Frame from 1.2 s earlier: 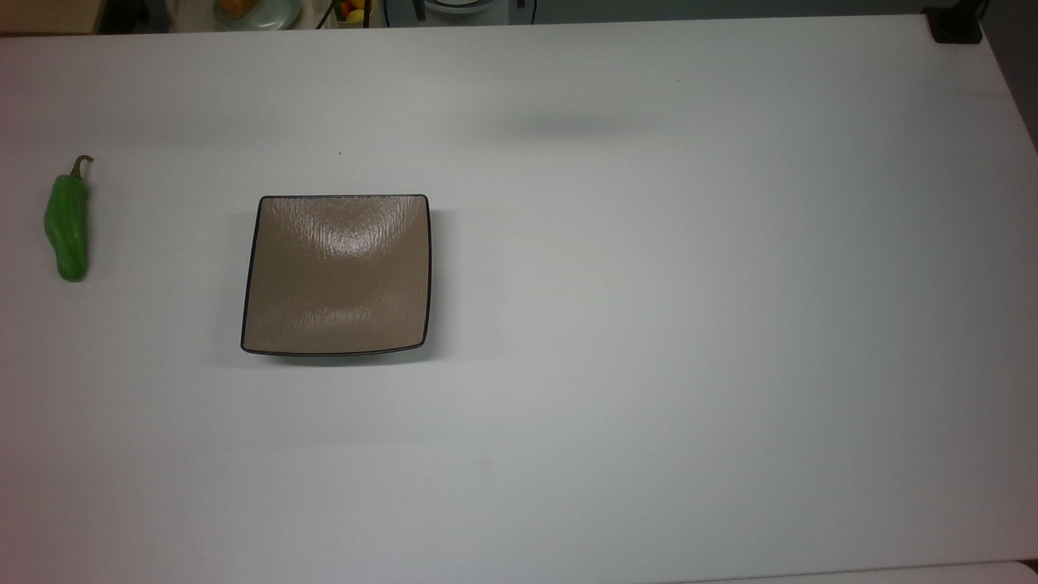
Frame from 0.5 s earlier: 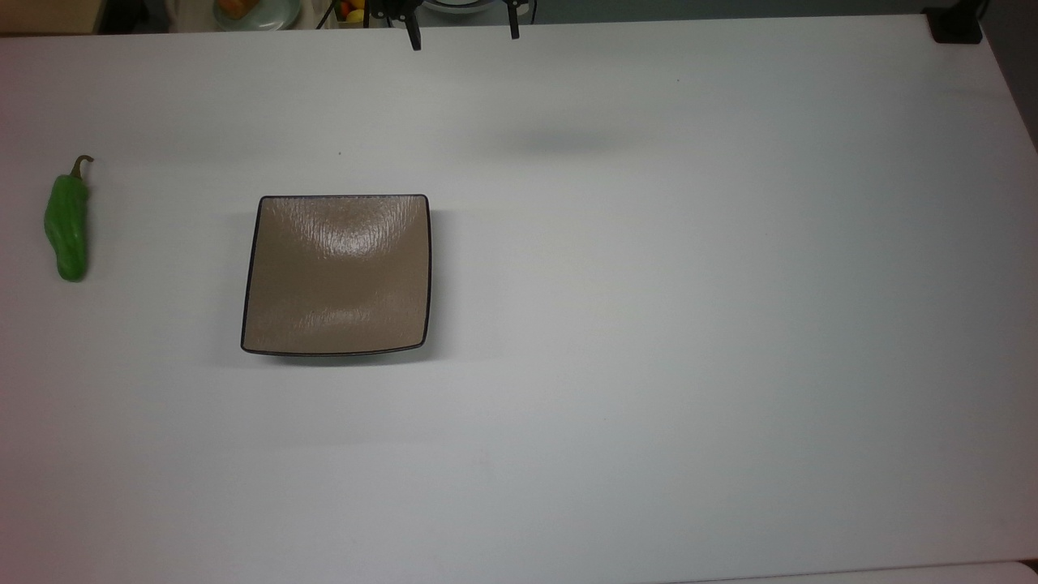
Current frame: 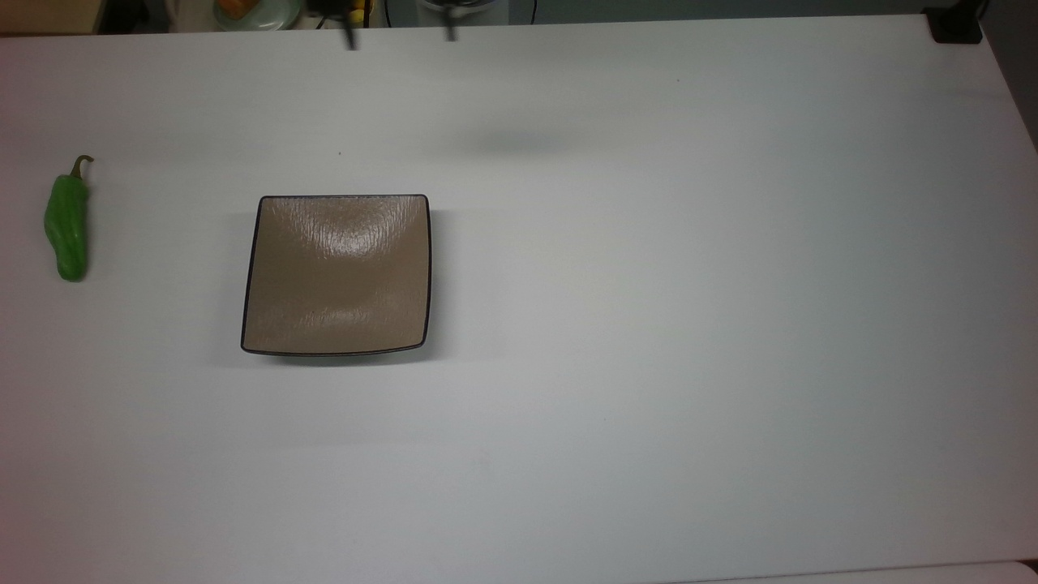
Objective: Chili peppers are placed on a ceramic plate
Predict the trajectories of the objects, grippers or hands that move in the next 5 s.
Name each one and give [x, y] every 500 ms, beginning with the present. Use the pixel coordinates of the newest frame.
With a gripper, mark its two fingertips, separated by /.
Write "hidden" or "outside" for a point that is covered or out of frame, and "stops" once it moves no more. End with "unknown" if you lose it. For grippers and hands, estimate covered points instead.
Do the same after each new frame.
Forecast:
green chili pepper: [68, 222] [68, 222] [68, 222] [68, 222] [68, 222] [68, 222] [67, 223] [62, 226] [76, 228] [128, 205] [208, 205]
gripper: [355, 43]/[446, 34] [177, 41]/[266, 38] [51, 94]/[134, 104] [19, 145]/[94, 161] [26, 179]/[97, 195] [31, 189]/[99, 204] [53, 199]/[90, 207] [58, 202]/[84, 208] [62, 211]/[91, 216] [118, 178]/[148, 182] [208, 164]/[236, 172]

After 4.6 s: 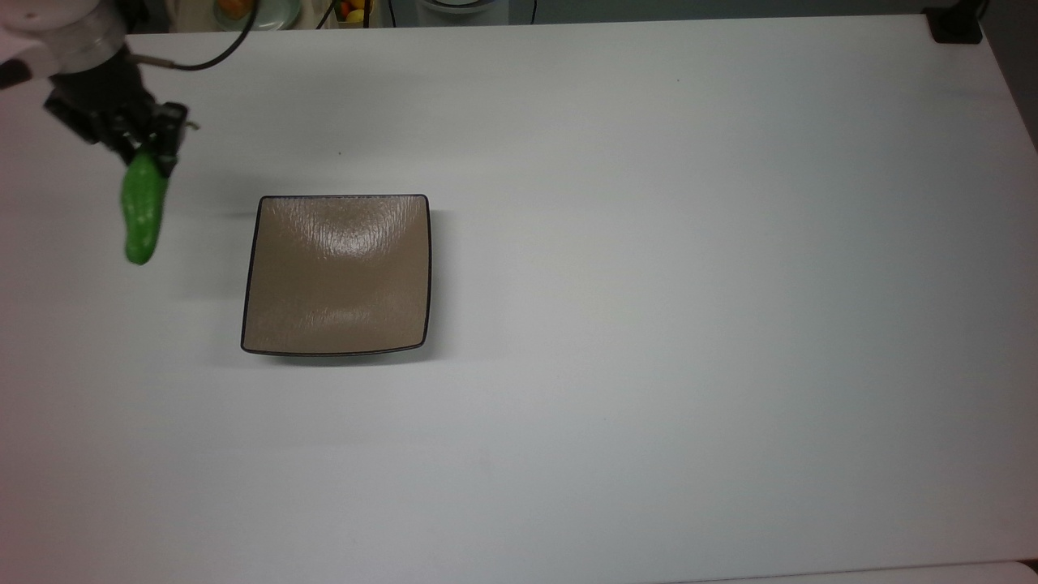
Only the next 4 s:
green chili pepper: [146, 196] [229, 208] [281, 243] [314, 282] [325, 294] stops
gripper: [140, 166]/[170, 171] [230, 170]/[258, 179] [292, 193]/[316, 205] [321, 249]/[343, 263] [335, 264]/[356, 278] [322, 252]/[366, 284] [319, 207]/[379, 244] [370, 72]/[453, 95] [408, 30]/[501, 21]

